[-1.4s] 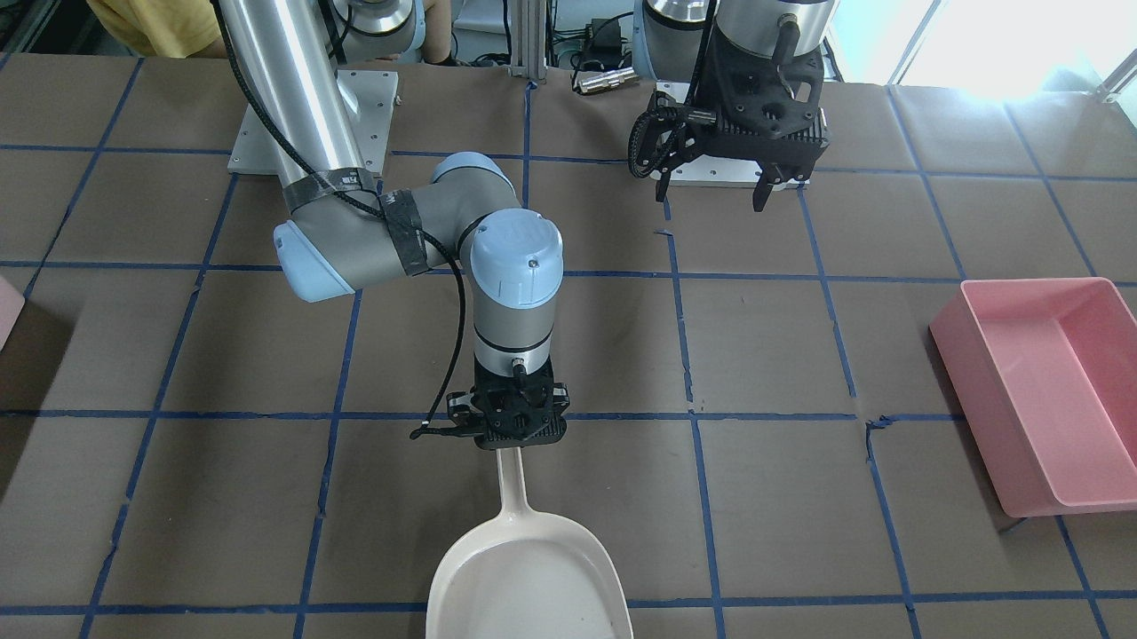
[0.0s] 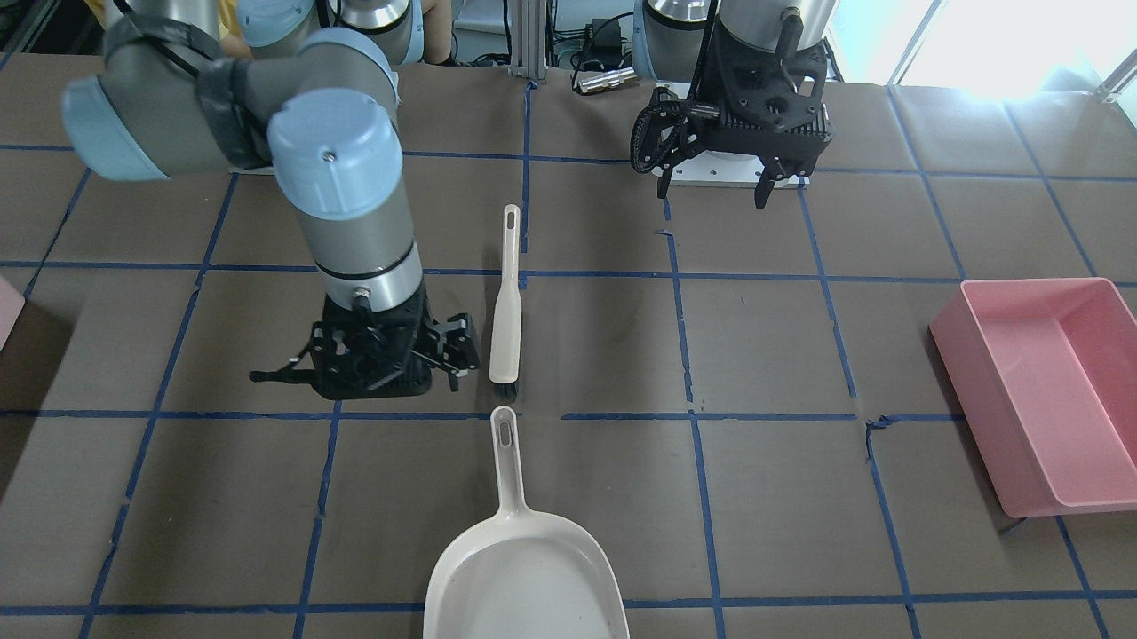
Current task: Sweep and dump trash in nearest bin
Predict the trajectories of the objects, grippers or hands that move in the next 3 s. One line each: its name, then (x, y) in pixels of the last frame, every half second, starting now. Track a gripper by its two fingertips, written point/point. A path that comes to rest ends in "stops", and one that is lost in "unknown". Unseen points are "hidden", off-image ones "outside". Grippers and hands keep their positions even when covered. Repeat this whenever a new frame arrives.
robot's right gripper: (451, 383)/(367, 389) (343, 243)/(252, 247) (317, 202)/(225, 201) (312, 203)/(218, 201) stops

